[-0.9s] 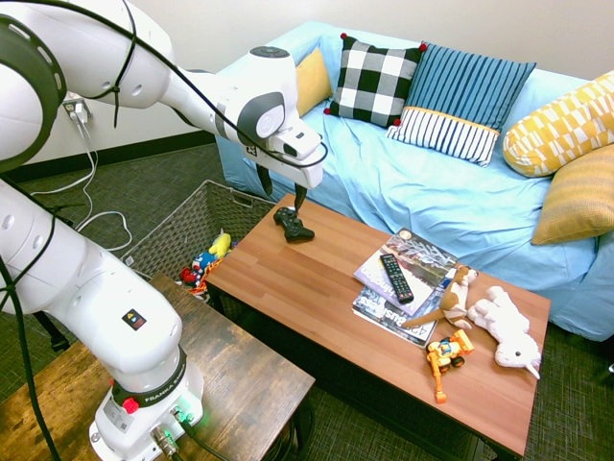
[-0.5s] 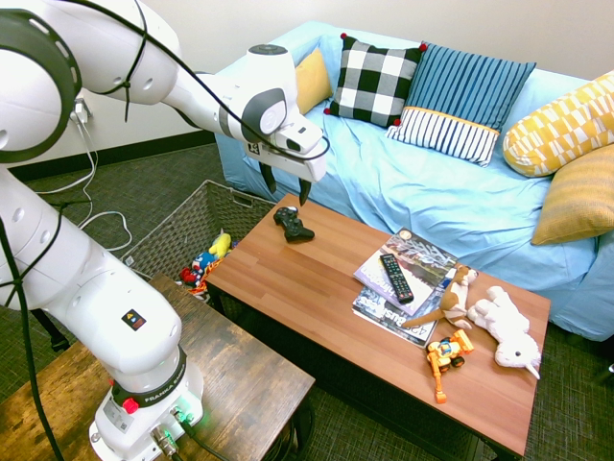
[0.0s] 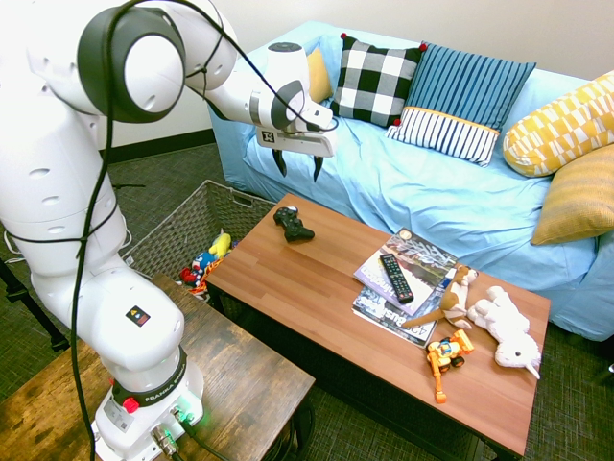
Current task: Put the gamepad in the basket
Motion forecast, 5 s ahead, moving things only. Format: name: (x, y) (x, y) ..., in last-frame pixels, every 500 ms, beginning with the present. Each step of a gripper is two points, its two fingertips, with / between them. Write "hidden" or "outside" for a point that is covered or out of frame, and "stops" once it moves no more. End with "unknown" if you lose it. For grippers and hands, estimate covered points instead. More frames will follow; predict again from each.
black gamepad: (293, 225) (293, 225) (293, 225) (293, 225) (293, 225) (293, 225) (290, 221) (284, 214) (259, 206) (210, 203) (192, 217)
gripper: (315, 177)/(287, 173) (308, 177)/(280, 176) (301, 189)/(275, 193) (301, 204)/(276, 208) (304, 215)/(280, 219) (307, 223)/(283, 227) (305, 225)/(284, 229) (301, 227)/(286, 227) (271, 200)/(256, 200) (220, 203)/(205, 203) (202, 218)/(189, 217)

